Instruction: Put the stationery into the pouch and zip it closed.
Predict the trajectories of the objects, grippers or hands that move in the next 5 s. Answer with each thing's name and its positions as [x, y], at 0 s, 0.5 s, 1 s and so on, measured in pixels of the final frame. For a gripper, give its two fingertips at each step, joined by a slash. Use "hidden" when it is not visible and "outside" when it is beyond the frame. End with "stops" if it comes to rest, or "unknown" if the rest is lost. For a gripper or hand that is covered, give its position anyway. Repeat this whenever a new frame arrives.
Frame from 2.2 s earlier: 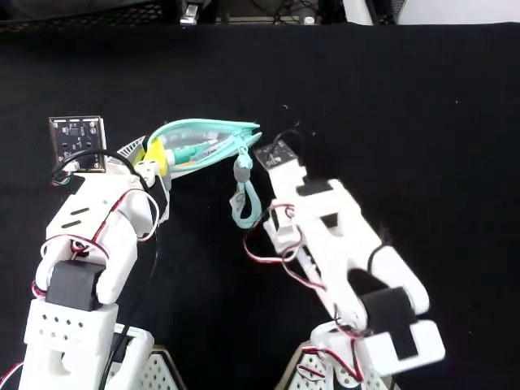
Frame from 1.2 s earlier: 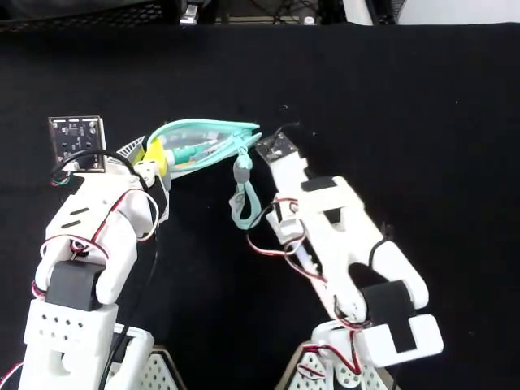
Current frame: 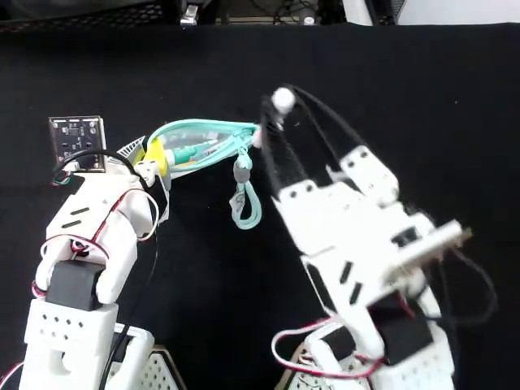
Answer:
white and lilac highlighter: [271, 119] [213, 86] [203, 116] [210, 138] [214, 150] stops
right gripper: [266, 99]/[288, 86] [194, 70]/[214, 56] [186, 102]/[203, 90] [193, 121]/[221, 102] [204, 118]/[243, 92] [206, 121]/[243, 97] [205, 127]/[241, 103] [206, 128]/[243, 105] [210, 136]/[246, 113] [221, 173]/[257, 149] [237, 177]/[265, 159]

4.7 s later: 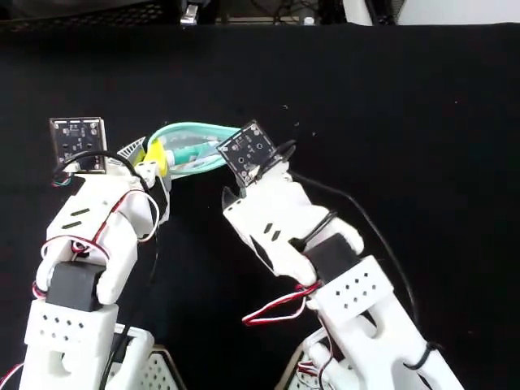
teal mesh zipper pouch: [203, 149] [203, 149] [198, 153] [190, 157] [194, 150] [221, 147] [232, 145] [232, 145] [232, 141] [224, 141] [213, 140]
white and lilac highlighter: [213, 153] [213, 153] [207, 157] [198, 161] [202, 156] [232, 146] [239, 144] [240, 144] [239, 144] [230, 149] [218, 157]
green and white glue stick: [189, 152] [189, 152] [186, 154] [183, 158] [190, 155] [216, 158] [221, 158] [222, 158] [220, 156] [217, 153] [215, 147]
left gripper: [148, 136]/[157, 138] [148, 136]/[157, 138] [145, 143]/[155, 144] [123, 151]/[146, 148] [95, 144]/[136, 134] [132, 172]/[143, 171] [189, 180]/[198, 183] [193, 184]/[202, 186] [208, 195]/[217, 197] [183, 182]/[193, 182] [147, 163]/[156, 162]
right gripper: [226, 188]/[261, 164] [244, 171]/[267, 156] [257, 155]/[270, 147] [253, 141]/[266, 133] [254, 126]/[267, 118] [248, 90]/[261, 81] [248, 89]/[261, 80] [248, 89]/[261, 80] [248, 89]/[261, 80] [244, 91]/[257, 82] [233, 90]/[245, 81]

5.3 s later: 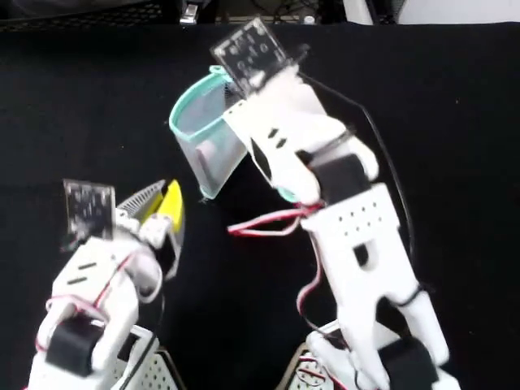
teal mesh zipper pouch: [214, 135] [198, 142] [188, 142] [194, 163] [195, 168] [203, 172] [218, 182] [210, 168] [196, 149] [202, 148] [205, 145]
white and lilac highlighter: [219, 157] [204, 164] [202, 165] hidden hidden [215, 200] [223, 207] hidden hidden hidden hidden
green and white glue stick: [218, 143] [207, 154] [205, 152] hidden hidden hidden hidden hidden hidden hidden [204, 149]
left gripper: [167, 180]/[175, 180] [192, 177]/[201, 180] [144, 151]/[152, 149] [148, 154]/[156, 151] [147, 150]/[156, 149] [150, 151]/[159, 149] [159, 152]/[168, 150] stops
right gripper: [226, 85]/[238, 77] [206, 102]/[219, 93] [198, 107]/[211, 97] [191, 153]/[210, 136] [186, 148]/[204, 132] [186, 130]/[205, 117] [196, 142]/[213, 128] [196, 139]/[211, 126] [192, 133]/[206, 120] [212, 156]/[223, 144] [214, 157]/[226, 145]

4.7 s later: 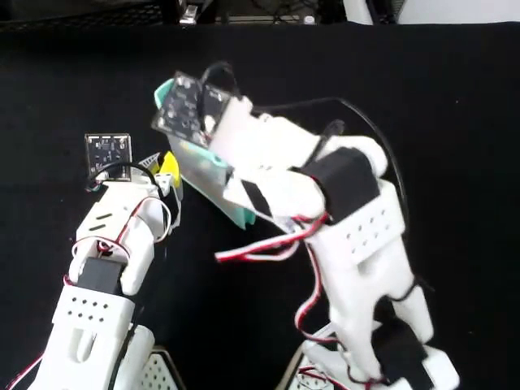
teal mesh zipper pouch: [210, 153] [201, 140] [192, 137] [197, 138] [219, 138] [237, 137] [234, 138] [221, 133] [209, 139] [202, 161] [203, 159]
green and white glue stick: hidden [204, 149] [191, 142] [192, 144] hidden hidden hidden hidden hidden [208, 172] [208, 173]
left gripper: [161, 152]/[170, 150] [162, 155]/[170, 155] [187, 170]/[206, 176] [191, 169]/[226, 189] [172, 168]/[213, 178] [159, 167]/[205, 170] [169, 167]/[216, 177] [180, 161]/[207, 168] [185, 160]/[196, 162] [174, 170]/[184, 173] [174, 171]/[184, 174]
right gripper: [226, 173]/[236, 161] [206, 146]/[219, 134] [188, 135]/[201, 124] [191, 138]/[204, 127] [201, 143]/[214, 131] [209, 146]/[222, 134] [207, 147]/[220, 135] [207, 149]/[220, 137] [214, 141]/[227, 129] [220, 113]/[232, 101] [230, 108]/[240, 96]

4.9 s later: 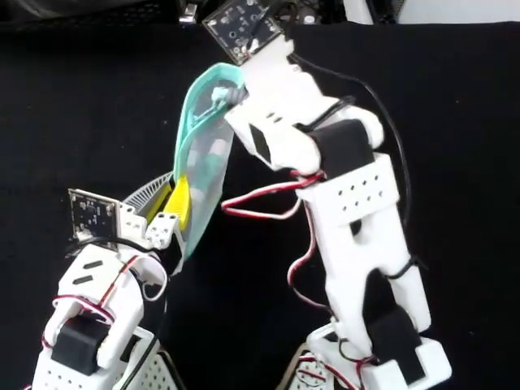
teal mesh zipper pouch: [204, 157] [199, 166] [193, 175] [195, 175] [197, 175] [194, 175] [191, 175] [190, 175] [187, 174] stops
white and lilac highlighter: [195, 178] [192, 185] [189, 193] [191, 191] [192, 189] [189, 190] [186, 191] [186, 191] [184, 190] stops
green and white glue stick: [209, 171] [206, 180] [204, 190] [206, 187] [208, 185] [205, 186] [202, 187] [201, 187] stops
left gripper: [175, 171]/[184, 174] [169, 171]/[183, 173] [163, 171]/[182, 172] [164, 171]/[182, 172] [165, 172]/[182, 172] [163, 173]/[180, 173] [160, 174]/[179, 174] [160, 174]/[178, 174] [158, 174]/[176, 174] stops
right gripper: [232, 104]/[243, 93] [219, 122]/[230, 110] [206, 141]/[217, 128] [227, 114]/[238, 102] [245, 104]/[260, 91] [225, 142]/[245, 122] [206, 170]/[229, 146] [202, 178]/[224, 153] [194, 178]/[215, 154] [183, 168]/[202, 148] [185, 165]/[198, 152]

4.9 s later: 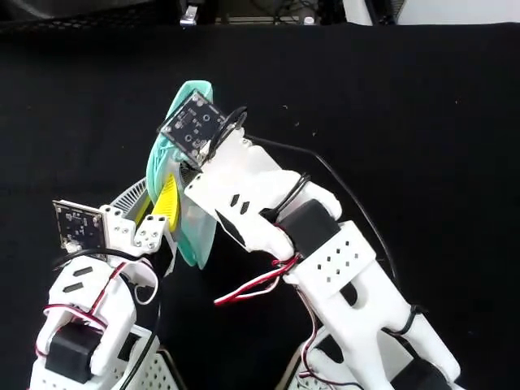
teal mesh zipper pouch: [184, 172] [189, 173] [193, 174] [195, 169] [197, 167] [198, 167] [211, 149] [261, 79] [266, 91] [255, 135] [256, 176]
white and lilac highlighter: [180, 188] [185, 190] [189, 189] [191, 184] [192, 182] [193, 180] [210, 156] [275, 69] [280, 83] [275, 134] [281, 180]
green and white glue stick: [197, 186] [201, 187] [205, 186] [206, 181] [207, 180] [208, 179] [219, 161] [262, 90] [261, 91] [250, 132] [247, 173]
left gripper: [154, 173]/[173, 174] [159, 174]/[177, 174] [164, 173]/[181, 173] [166, 170]/[181, 171] [167, 170]/[181, 171] [168, 170]/[182, 171] [169, 171]/[181, 172] [171, 175]/[175, 176] [158, 169]/[163, 169] [143, 165]/[160, 163] [141, 166]/[165, 163]
right gripper: [182, 166]/[195, 153] [198, 162]/[210, 150] [212, 143]/[224, 131] [221, 111]/[233, 99] [236, 84]/[247, 72] [250, 60]/[262, 49] [271, 43]/[283, 33] [339, 27]/[352, 19] [321, 32]/[335, 23] [288, 64]/[313, 48] [276, 96]/[313, 75]

